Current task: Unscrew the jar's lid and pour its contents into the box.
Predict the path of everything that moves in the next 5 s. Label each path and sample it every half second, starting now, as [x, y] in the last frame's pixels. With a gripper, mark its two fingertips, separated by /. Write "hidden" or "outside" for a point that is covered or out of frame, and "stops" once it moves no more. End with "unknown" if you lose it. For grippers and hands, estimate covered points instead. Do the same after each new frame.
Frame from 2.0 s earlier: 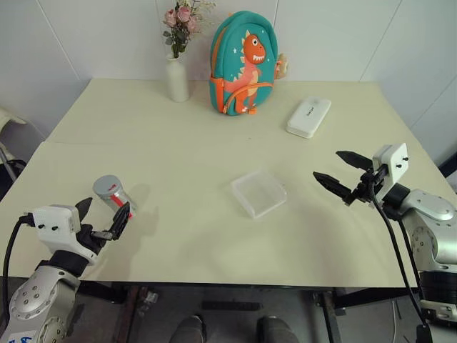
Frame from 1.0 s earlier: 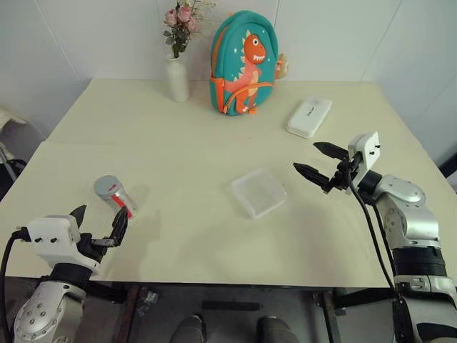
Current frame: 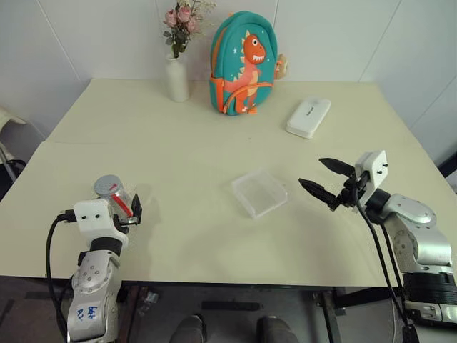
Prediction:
silver jar with red stripe: [118, 199] [119, 198] [119, 198] [124, 191] [149, 174] [206, 171] [215, 175] [224, 180] [231, 184] stops
round gray lid: [108, 186] [111, 184] [111, 184] [118, 179] [142, 159] [203, 153] [214, 157] [224, 161] [233, 164] stops
left gripper: [101, 197]/[136, 194] [106, 190]/[141, 186] [106, 190]/[140, 186] [113, 187]/[133, 187] [136, 167]/[158, 172] [199, 159]/[214, 174] [210, 163]/[222, 179] [220, 167]/[229, 184] [228, 170]/[234, 189] [228, 169]/[235, 187] [230, 169]/[239, 186]
right gripper: [298, 179]/[318, 159] [316, 191]/[336, 171] [328, 205]/[344, 181] [328, 210]/[344, 185] [323, 202]/[339, 174] [275, 184]/[295, 153] [253, 177]/[275, 148] [231, 173]/[255, 147] [214, 171]/[239, 146] [208, 167]/[233, 144] [217, 166]/[231, 146]

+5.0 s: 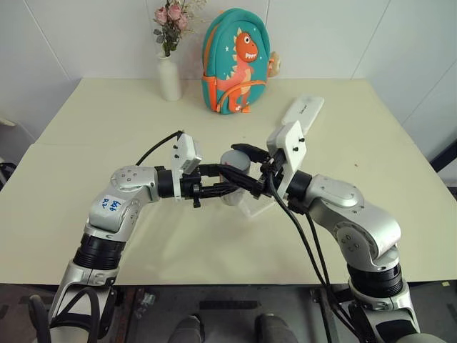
round gray lid: [235, 162] [235, 161] [231, 164] [229, 167] [232, 165] [229, 165] [227, 164] stops
right gripper: [217, 166]/[231, 146] [216, 169]/[225, 145] [211, 179]/[217, 146] [194, 188]/[198, 144] [197, 180]/[206, 142] [199, 174]/[210, 140] [205, 174]/[215, 140] [210, 174]/[220, 140] [208, 177]/[216, 143] [212, 179]/[220, 145] [216, 181]/[224, 147]

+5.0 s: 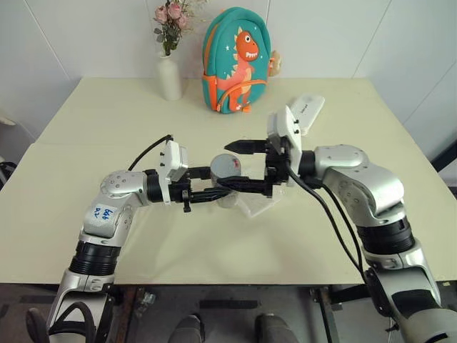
right gripper: [216, 181]/[224, 147] [233, 174]/[243, 141] [213, 171]/[221, 137] [202, 173]/[211, 139] [212, 174]/[222, 140] [221, 174]/[233, 142] [235, 181]/[246, 147] [221, 155]/[236, 121] [212, 159]/[227, 127] [209, 164]/[224, 132] [210, 168]/[224, 136]

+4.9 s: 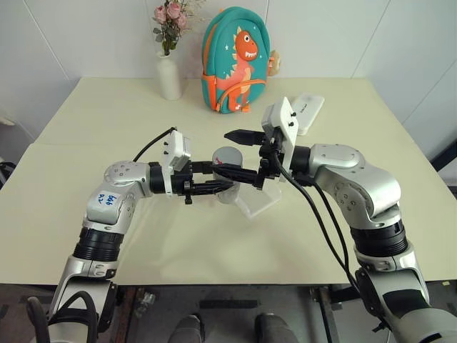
silver jar with red stripe: [228, 179] [228, 180] [228, 180] [228, 180] [228, 178] [227, 177] [226, 175] [225, 173] [226, 170] stops
round gray lid: [227, 160] [227, 160] [228, 161] [228, 161] [227, 159] [226, 157] [225, 155] [224, 153] [224, 149] [224, 145] [224, 145]
left gripper: [225, 166]/[234, 184] [225, 166]/[234, 184] [225, 166]/[235, 184] [226, 166]/[235, 184] [224, 165]/[234, 183] [224, 163]/[233, 182] [222, 161]/[232, 179] [221, 159]/[231, 177] [222, 156]/[232, 174] stops
right gripper: [209, 167]/[224, 136] [211, 169]/[224, 138] [213, 171]/[225, 140] [215, 171]/[224, 144] [215, 168]/[222, 144] [215, 166]/[220, 142] [214, 164]/[218, 139] [214, 162]/[216, 138] [214, 158]/[217, 133] [214, 154]/[217, 129] [214, 154]/[216, 129]

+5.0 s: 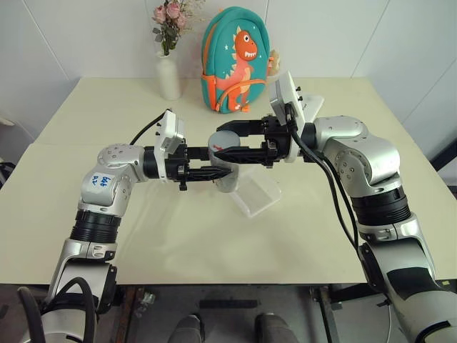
silver jar with red stripe: [226, 166] [224, 165] [223, 164] [223, 162] [222, 160] [222, 171] [226, 191] [213, 161] [180, 132] [199, 126] [224, 134]
round gray lid: [224, 145] [222, 144] [221, 141] [221, 140] [220, 139] [225, 130] [252, 77] [280, 101] [326, 178] [324, 199] [318, 207]
left gripper: [221, 153]/[232, 171] [220, 152]/[231, 169] [218, 150]/[229, 168] [219, 149]/[230, 167] [218, 147]/[228, 165] [219, 158]/[229, 176] [224, 180]/[232, 198] [209, 150]/[219, 168] [177, 124]/[189, 140] [195, 116]/[204, 135] [225, 122]/[226, 143]
right gripper: [214, 154]/[216, 129] [212, 152]/[214, 128] [210, 149]/[213, 126] [211, 148]/[213, 124] [210, 148]/[211, 123] [213, 139]/[217, 114] [235, 86]/[249, 60] [264, 109]/[279, 88] [311, 180]/[329, 170] [311, 199]/[329, 190] [308, 205]/[330, 187]

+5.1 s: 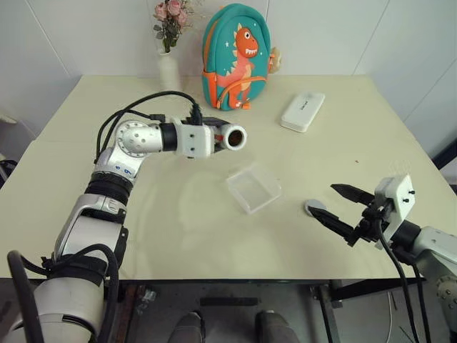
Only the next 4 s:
silver jar with red stripe: [229, 136] [250, 128] [268, 141] [264, 114] [177, 111] [176, 136] [184, 154] [181, 156] [179, 158]
left gripper: [231, 124]/[230, 145] [252, 131]/[260, 130] [266, 144]/[274, 149] [266, 120]/[274, 119] [170, 106]/[186, 116] [169, 130]/[185, 139] [179, 146]/[193, 154] [168, 158]/[184, 171] [158, 169]/[174, 188]
right gripper: [308, 207]/[331, 186] [320, 213]/[338, 186] [310, 197]/[330, 172] [302, 191]/[321, 166] [313, 204]/[324, 171] [315, 198]/[324, 164] [312, 192]/[321, 158] [312, 189]/[321, 155] [311, 185]/[321, 152]

